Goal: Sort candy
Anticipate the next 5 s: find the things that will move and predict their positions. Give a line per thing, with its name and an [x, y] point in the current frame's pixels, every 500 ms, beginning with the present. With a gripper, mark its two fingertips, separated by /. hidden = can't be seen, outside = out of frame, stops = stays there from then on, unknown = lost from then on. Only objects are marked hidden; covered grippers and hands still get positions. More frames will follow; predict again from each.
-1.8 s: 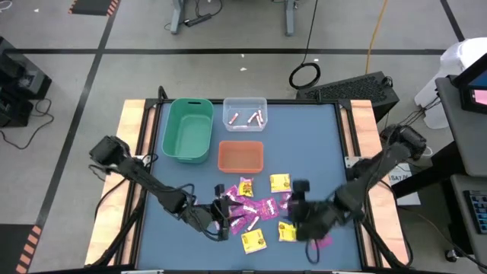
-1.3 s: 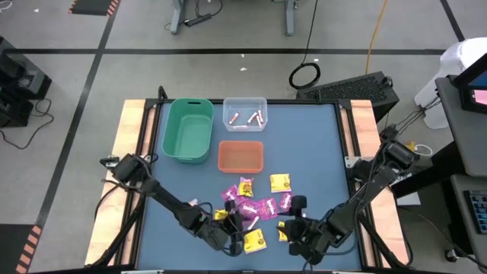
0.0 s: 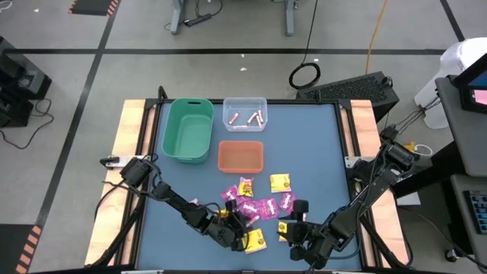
pink and white candy roll: [252, 221] [253, 220] [254, 218] [252, 212] [251, 207] [250, 203] [249, 196] [246, 178] [243, 157] [242, 135] [240, 107]
robot's left gripper: [250, 219]/[252, 227] [250, 222]/[250, 224] [252, 216]/[252, 220] [249, 200]/[249, 204] [245, 198]/[245, 202] [244, 198]/[244, 200] [244, 198]/[243, 200] [239, 175]/[240, 178] [238, 159]/[241, 162] [238, 132]/[240, 135] [236, 106]/[238, 109]
robot's right gripper: [277, 231]/[278, 219] [277, 231]/[278, 219] [276, 228]/[278, 216] [271, 214]/[274, 203] [266, 202]/[268, 191] [273, 196]/[274, 186] [276, 187]/[277, 177] [276, 189]/[278, 179] stops

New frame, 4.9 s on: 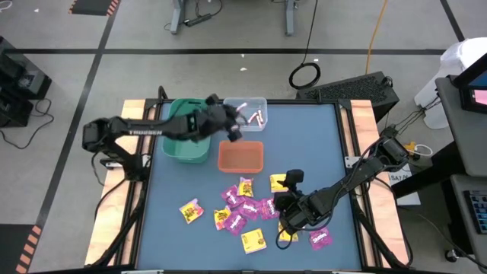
pink and white candy roll: [240, 107] hidden hidden hidden [237, 122] stops
pink and white candy roll: hidden hidden hidden hidden [304, 222] [304, 222] [302, 221] [303, 218] [300, 217] [292, 204] [287, 173]
robot's left gripper: [237, 109]/[239, 111] [236, 110]/[238, 112] [236, 113]/[239, 117] [241, 134]/[244, 141] [238, 185]/[239, 194] [233, 194]/[234, 204] [230, 199]/[231, 209] [230, 197]/[232, 206] [230, 197]/[232, 206] [232, 197]/[233, 207] [234, 190]/[235, 200]
robot's right gripper: [276, 191]/[278, 181] [276, 191]/[278, 181] [278, 193]/[280, 183] [299, 222]/[303, 210] [307, 223]/[314, 215] [302, 227]/[311, 221] [302, 226]/[310, 220] [308, 222]/[309, 222] [309, 224]/[311, 222] [295, 210]/[296, 208] [289, 173]/[291, 172]

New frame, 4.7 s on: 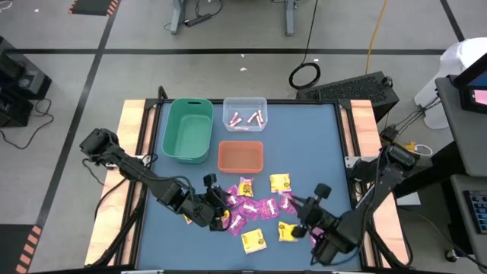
pink and white candy roll: [287, 196] [287, 158] [285, 155] [281, 153] [281, 151] [279, 151] [271, 152] [269, 140] [260, 112] [258, 100] [258, 107]
robot's left gripper: [233, 195]/[234, 204] [234, 188]/[234, 198] [230, 177]/[231, 187] [231, 175]/[232, 185] [230, 175]/[232, 185] [229, 168]/[231, 178] [227, 164]/[229, 173] [226, 161]/[228, 170] [212, 145]/[216, 153] stops
robot's right gripper: [290, 197]/[291, 195] [292, 161]/[293, 159] [292, 156]/[292, 154] [289, 153]/[289, 151] [288, 153]/[288, 152] [284, 154]/[285, 152] [274, 159]/[276, 158] [272, 143]/[273, 142] [264, 113]/[265, 112] [261, 102]/[262, 101] [260, 107]/[261, 106]

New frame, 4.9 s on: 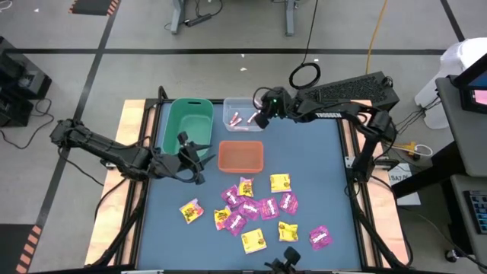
pink and white candy roll: [259, 106] [254, 113] stops
yellow and pink candy packet: [191, 211] [191, 211] [191, 211] [191, 211] [191, 211] [190, 210] [189, 210] [191, 209] [199, 208] [208, 177] [210, 169]
robot's left gripper: [212, 146]/[216, 155] [212, 146]/[216, 155] [214, 151]/[217, 160] [207, 172]/[208, 180] [197, 200]/[198, 208] [189, 197]/[192, 212] [186, 204]/[188, 213] [187, 208]/[187, 209] [197, 205]/[197, 206] [205, 175]/[206, 175] [209, 166]/[209, 166]
robot's right gripper: [260, 107]/[261, 105] [259, 109]/[261, 106] [259, 122]/[262, 118] [256, 170]/[259, 164] [245, 201]/[247, 194] [245, 211]/[246, 204] [245, 213]/[246, 206] [245, 213]/[246, 206] [244, 212]/[246, 205] [243, 206]/[244, 200] [244, 200]/[245, 194]

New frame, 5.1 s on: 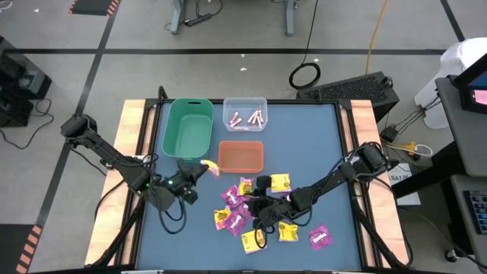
yellow and pink candy packet: [210, 167] [210, 165] [212, 164] [214, 162] [216, 161] [217, 162] [217, 163] [205, 143] [196, 126] [192, 130] hidden
robot's left gripper: [209, 166]/[209, 166] [209, 164]/[209, 165] [210, 160]/[210, 161] [210, 157]/[211, 158] [213, 162]/[213, 162] [214, 163]/[214, 164] [214, 163]/[214, 164] [207, 149]/[207, 149] [189, 125]/[190, 126] [187, 121]/[190, 123] [204, 126]/[208, 130]
robot's right gripper: [245, 200]/[245, 194] [245, 201]/[246, 195] [248, 209]/[249, 203] [276, 203]/[277, 197] [283, 203]/[285, 197] [280, 195]/[281, 189] [281, 192]/[283, 187] stops

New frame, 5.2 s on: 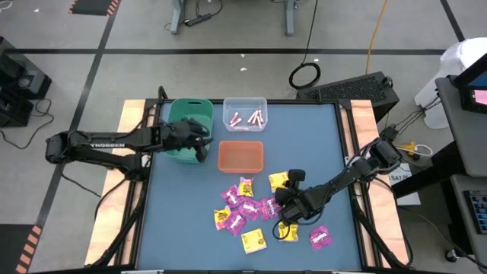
yellow candy packet: [279, 181] [279, 180] [276, 179] [273, 177] [270, 173] [270, 164] [268, 168] [268, 169] [269, 169] [267, 168] [263, 165]
robot's left gripper: [210, 134]/[213, 139] [216, 145]/[219, 151] [217, 149]/[219, 156] [227, 160]/[228, 168] [241, 169]/[241, 177] [241, 169]/[241, 177] [242, 164]/[242, 172] [252, 157]/[251, 175] [262, 163]/[262, 174] [262, 170]/[262, 171] [255, 165]/[255, 166]
robot's right gripper: [282, 190]/[284, 184] [283, 187]/[284, 182] [280, 188]/[280, 188] [277, 184]/[277, 184] [278, 175]/[278, 175] [281, 166]/[281, 166] [280, 169]/[280, 169] [280, 171]/[280, 171] [280, 171]/[280, 171] [280, 171]/[280, 171] [286, 177]/[289, 170]

